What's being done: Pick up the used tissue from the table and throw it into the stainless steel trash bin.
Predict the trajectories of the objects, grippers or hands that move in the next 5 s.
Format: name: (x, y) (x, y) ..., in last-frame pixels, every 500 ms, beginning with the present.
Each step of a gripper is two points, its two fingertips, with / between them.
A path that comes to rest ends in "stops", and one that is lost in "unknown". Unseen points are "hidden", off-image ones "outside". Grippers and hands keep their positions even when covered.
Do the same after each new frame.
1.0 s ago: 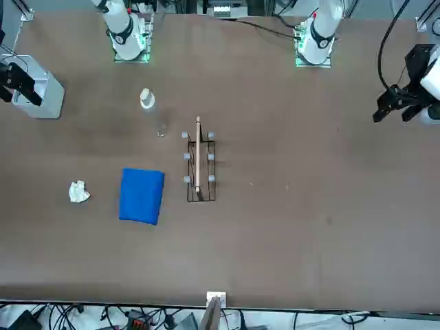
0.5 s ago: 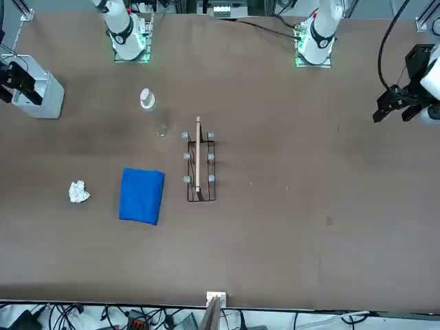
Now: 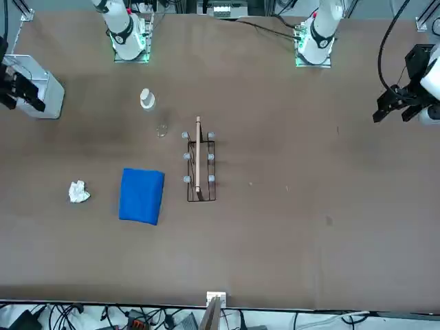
crumpled white tissue: (79, 192) (79, 192) (79, 192) (79, 192) (79, 192) (79, 192) (79, 192) (72, 190) (62, 186) (36, 154) (13, 116)
left gripper: (43, 110)/(13, 107) (42, 135)/(13, 135) (46, 162)/(19, 165) (60, 177)/(36, 180) (69, 184)/(47, 187) (78, 188)/(60, 191) (88, 191)/(75, 192) (82, 188)/(72, 188) (72, 184)/(63, 183) (47, 152)/(39, 151) (24, 115)/(18, 113)

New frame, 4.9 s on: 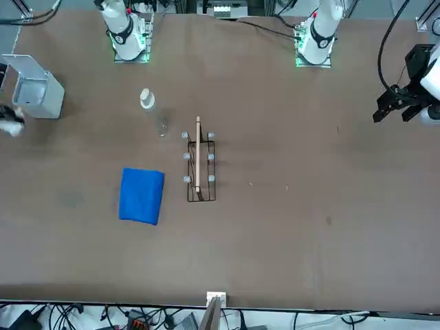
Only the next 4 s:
crumpled white tissue: (13, 123) (14, 95) (27, 95) (35, 104) stops
left gripper: (24, 122)/(17, 120) (25, 94)/(19, 92) (33, 93)/(26, 91) (31, 83)/(21, 87) outside outside outside (20, 117)/(3, 116) (39, 123)/(10, 123)

